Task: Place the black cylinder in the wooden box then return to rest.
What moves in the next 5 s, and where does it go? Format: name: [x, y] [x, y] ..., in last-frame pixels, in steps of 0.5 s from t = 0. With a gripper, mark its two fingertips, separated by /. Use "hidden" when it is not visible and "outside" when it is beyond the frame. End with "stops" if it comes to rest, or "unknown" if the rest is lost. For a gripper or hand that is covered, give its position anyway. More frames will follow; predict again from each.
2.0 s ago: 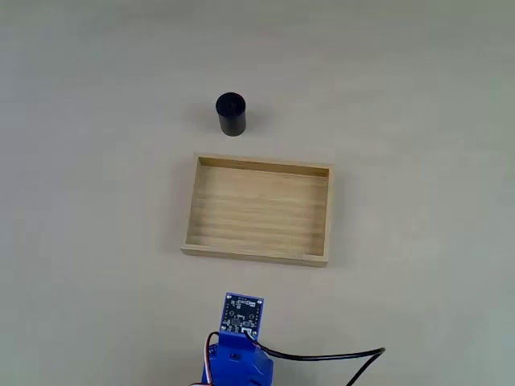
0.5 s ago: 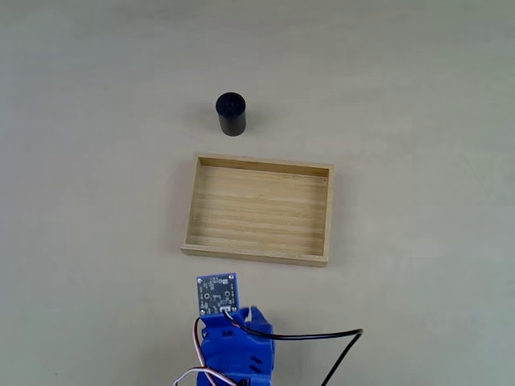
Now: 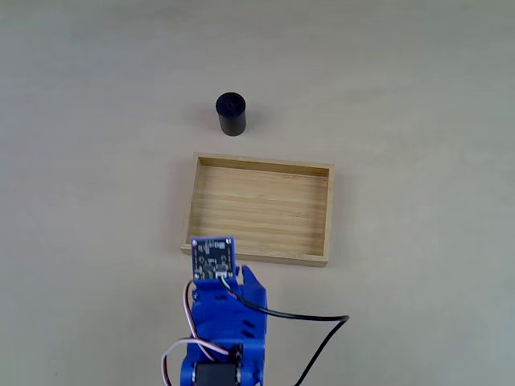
blue robot gripper: [237, 268]/[244, 266] [216, 211]/[241, 209] [216, 167]/[257, 166] [214, 136]/[255, 134] [214, 129]/[255, 128] [214, 124]/[255, 122] [214, 118]/[255, 116] [215, 110]/[255, 108] [216, 106]/[247, 103] stops

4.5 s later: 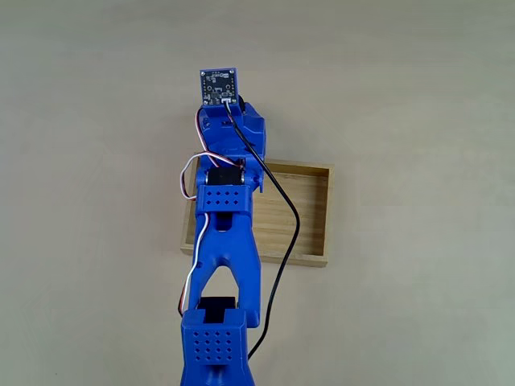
black cylinder: [231, 113] [234, 113] [236, 113] [238, 113] [239, 111] [236, 102] [239, 114] [249, 159] [254, 182] hidden hidden
blue robot gripper: [216, 106]/[247, 103] [219, 106]/[250, 103] [222, 106]/[252, 102] [224, 105]/[254, 102] [224, 103]/[255, 100] [221, 92]/[253, 90] [223, 104]/[256, 103] [233, 150]/[266, 151] [238, 172]/[271, 174] [243, 178]/[276, 181] [250, 183]/[282, 187]

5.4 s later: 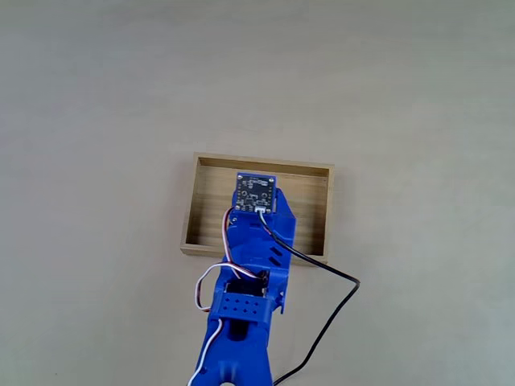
blue robot gripper: [246, 186]/[278, 188] [243, 191]/[275, 193] [242, 191]/[274, 192] [232, 194]/[274, 195] [226, 197]/[274, 197] [224, 198]/[274, 196] [226, 228]/[270, 231] [226, 271]/[262, 275] [240, 304]/[261, 307] [249, 325]/[258, 327] [248, 332]/[255, 334]

